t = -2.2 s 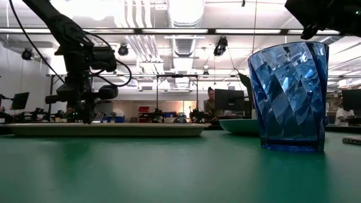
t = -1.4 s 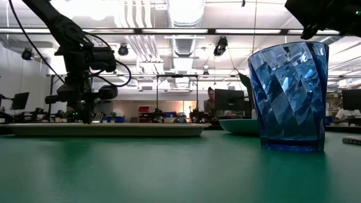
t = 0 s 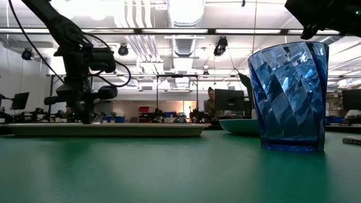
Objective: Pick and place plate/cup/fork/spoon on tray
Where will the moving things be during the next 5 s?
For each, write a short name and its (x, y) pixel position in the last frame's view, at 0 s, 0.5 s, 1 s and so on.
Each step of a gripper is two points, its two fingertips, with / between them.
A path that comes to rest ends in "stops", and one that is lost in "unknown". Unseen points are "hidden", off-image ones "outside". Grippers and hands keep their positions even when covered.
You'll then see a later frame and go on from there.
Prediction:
left gripper: (86, 125)/(89, 124) (87, 126)/(89, 125) (87, 126)/(90, 125) (86, 126)/(90, 125) (87, 127)/(91, 125) (89, 126)/(94, 124) (100, 111)/(105, 110) (117, 77)/(120, 75) (134, 34)/(134, 33) (148, 0)/(145, 0) (146, 0)/(144, 0)
right gripper: (285, 6)/(288, 3) (285, 6)/(288, 3) (285, 6)/(288, 3) (285, 6)/(288, 3) (285, 6)/(288, 3) (285, 6)/(288, 3) (285, 5)/(288, 2) (284, 4)/(286, 2) (281, 4)/(283, 1) (273, 8)/(275, 6) (245, 33)/(247, 30)

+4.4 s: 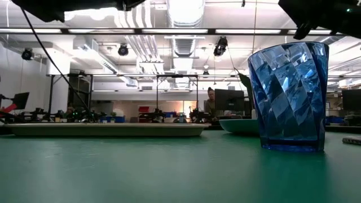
teal plate: (257, 126) (257, 126) (257, 126) (257, 126) (257, 126) (257, 126) (257, 126) (256, 126) (250, 119) (241, 108) (210, 94)
left gripper: (148, 0)/(146, 0) (146, 0)/(144, 0) (144, 4)/(142, 3) (140, 12)/(138, 11) stops
right gripper: (278, 3)/(281, 1) (251, 28)/(253, 25) (233, 52)/(235, 50) (230, 75)/(233, 74) (231, 96)/(237, 95) (232, 112)/(241, 110) (232, 123)/(244, 120) (235, 127)/(242, 123) (233, 117)/(237, 114) (227, 100)/(231, 97) (200, 84)/(203, 81)

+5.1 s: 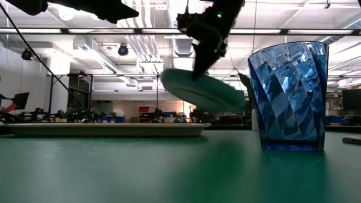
teal plate: (203, 91) (182, 82) (163, 91) (148, 104) (146, 113) (149, 122) stops
left gripper: (139, 14)/(136, 12) (134, 10)/(131, 8) (131, 9)/(129, 8) (127, 9)/(125, 7) (126, 9)/(124, 7) (126, 9)/(124, 7) (126, 9)/(124, 7) (126, 9)/(124, 7) (126, 10)/(124, 9) stops
right gripper: (193, 81)/(196, 77) (175, 72)/(178, 68) (161, 85)/(164, 82) (154, 103)/(157, 100) (155, 115)/(157, 112) (159, 125)/(161, 122) (158, 126)/(160, 122) (160, 123)/(161, 118) (169, 100)/(168, 97) (194, 70)/(191, 67) (220, 53)/(217, 50)

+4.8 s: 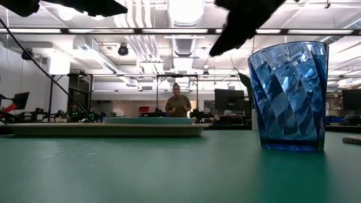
blue faceted cup: (289, 96) (289, 96) (289, 96) (289, 96) (288, 93) (278, 79) (253, 75) (244, 97) (248, 99) stops
left gripper: (128, 11)/(126, 10) (128, 12)/(126, 10) (129, 12)/(126, 10) (129, 12)/(126, 10) (129, 12)/(126, 10) (132, 9)/(129, 8) (149, 0)/(146, 0) (169, 2)/(166, 0) outside outside (252, 12)/(221, 9)
right gripper: (212, 56)/(209, 54) (232, 48)/(229, 44) (255, 58)/(250, 52) (271, 70)/(265, 65) (274, 74)/(270, 69) (265, 64)/(263, 60) (243, 65)/(245, 61) (234, 84)/(237, 80) (243, 71)/(241, 66) (258, 34)/(257, 31) (259, 4)/(262, 2)

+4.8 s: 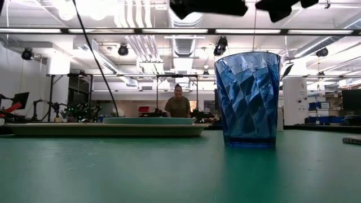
blue faceted cup: (248, 99) (248, 99) (248, 99) (227, 95) (215, 50) (154, 56) (121, 75) (116, 85) (115, 93) (117, 96) (120, 97)
left gripper: (246, 12)/(217, 8) (261, 12)/(227, 10) (265, 54)/(225, 50) (248, 86)/(223, 78) (220, 43)/(204, 40) (157, 52)/(152, 49) (127, 74)/(125, 70) (122, 85)/(119, 81) (119, 93)/(117, 89) (119, 96)/(118, 92) (121, 97)/(120, 93)
right gripper: (256, 6)/(258, 4) (264, 1)/(267, 0) (265, 5)/(268, 2) (265, 5)/(268, 2) (265, 5)/(268, 3) (264, 7)/(267, 5) stops

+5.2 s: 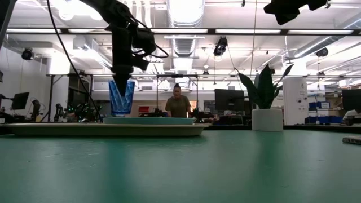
blue faceted cup: (121, 97) (124, 98) (118, 105) (120, 105) (120, 107) (119, 109) stops
left gripper: (123, 97)/(122, 93) (125, 98)/(124, 94) (120, 105)/(119, 101) (122, 105)/(121, 101) (121, 107)/(120, 103) stops

